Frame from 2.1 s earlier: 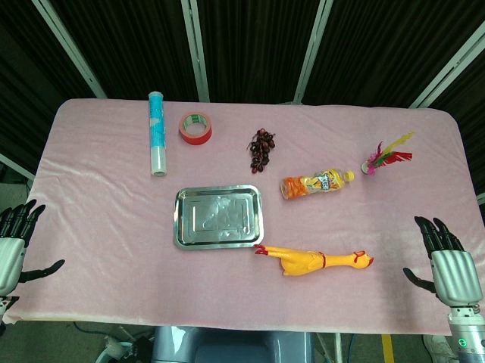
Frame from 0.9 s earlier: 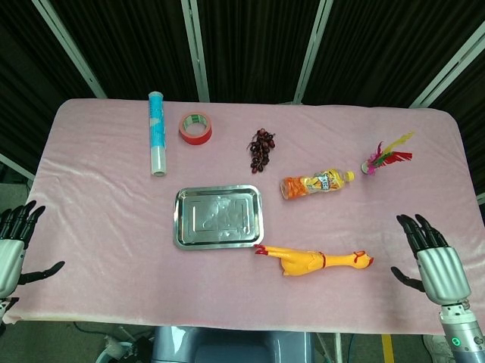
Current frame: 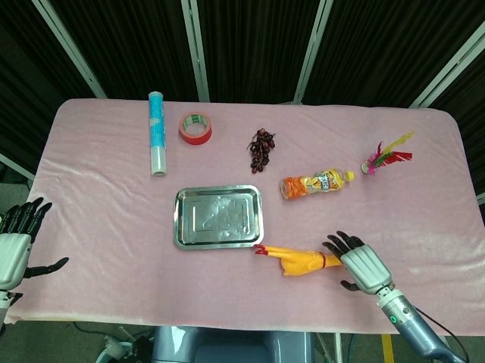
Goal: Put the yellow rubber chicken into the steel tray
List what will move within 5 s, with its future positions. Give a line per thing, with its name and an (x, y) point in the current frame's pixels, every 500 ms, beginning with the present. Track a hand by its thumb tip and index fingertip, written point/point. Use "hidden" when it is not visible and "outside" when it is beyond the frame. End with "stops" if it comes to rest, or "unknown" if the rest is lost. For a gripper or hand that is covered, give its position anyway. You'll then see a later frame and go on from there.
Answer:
yellow rubber chicken: (311, 260) (312, 259) (312, 259) (306, 257) (301, 256) (291, 256) (273, 250) (265, 244) (264, 241) (262, 237) (263, 236)
left robot hand: (67, 259)/(51, 204) (66, 259)/(50, 204) (67, 259)/(51, 205) (74, 260)/(60, 205) (101, 258)/(94, 202) (159, 262)/(164, 205) (211, 270)/(223, 216) (232, 264)/(241, 217) (238, 257)/(245, 218) (236, 248)/(247, 222) (238, 246)/(247, 220)
right robot hand: (341, 282)/(323, 244) (333, 278)/(320, 250) (333, 267)/(325, 253) (328, 265)/(321, 253) (327, 264)/(320, 252) (319, 263)/(311, 251) (301, 257)/(294, 244) (295, 251)/(288, 238) stops

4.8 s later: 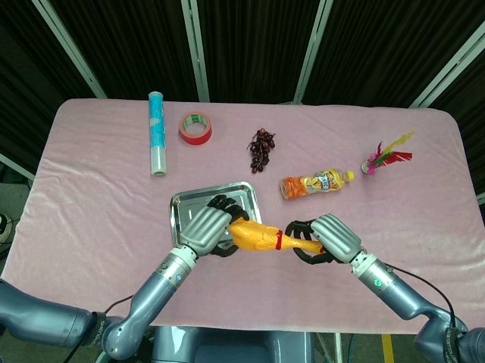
left robot hand: (238, 246)/(248, 220) (237, 247)/(246, 220) (233, 252)/(243, 202) (235, 258)/(249, 215) (233, 256)/(246, 213) (236, 247)/(248, 213) (240, 241)/(250, 215) (238, 247)/(248, 200) (239, 251)/(249, 197) (240, 242)/(248, 214) (241, 242)/(249, 215)
right robot hand: (294, 248)/(287, 235) (295, 247)/(288, 234) (295, 246)/(287, 233) (293, 242)/(286, 230) (293, 238)/(286, 226) (292, 239)/(286, 226) (292, 239)/(286, 227) (295, 238)/(289, 226) stops

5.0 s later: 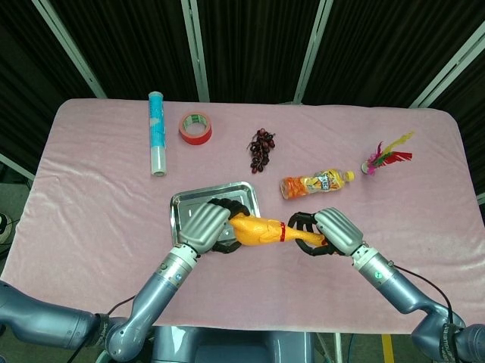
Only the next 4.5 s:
yellow rubber chicken: (266, 230) (268, 229) (274, 226) (269, 222) (243, 224) (222, 221) (212, 220) (214, 222) stops
left robot hand: (241, 242)/(249, 215) (237, 250)/(247, 191) (232, 248)/(242, 189) (192, 242)/(193, 179) (152, 244)/(145, 181) (141, 242)/(131, 180) (137, 241)/(125, 180) (135, 240)/(123, 180) (125, 236)/(113, 178) (115, 233)/(103, 178)
right robot hand: (296, 239)/(289, 227) (299, 238)/(292, 226) (304, 237)/(297, 225) (298, 232)/(292, 219) (271, 229)/(265, 218) (248, 224)/(242, 214) (237, 221)/(231, 212) (239, 227)/(227, 201) (261, 214)/(251, 193) (280, 197)/(276, 192)

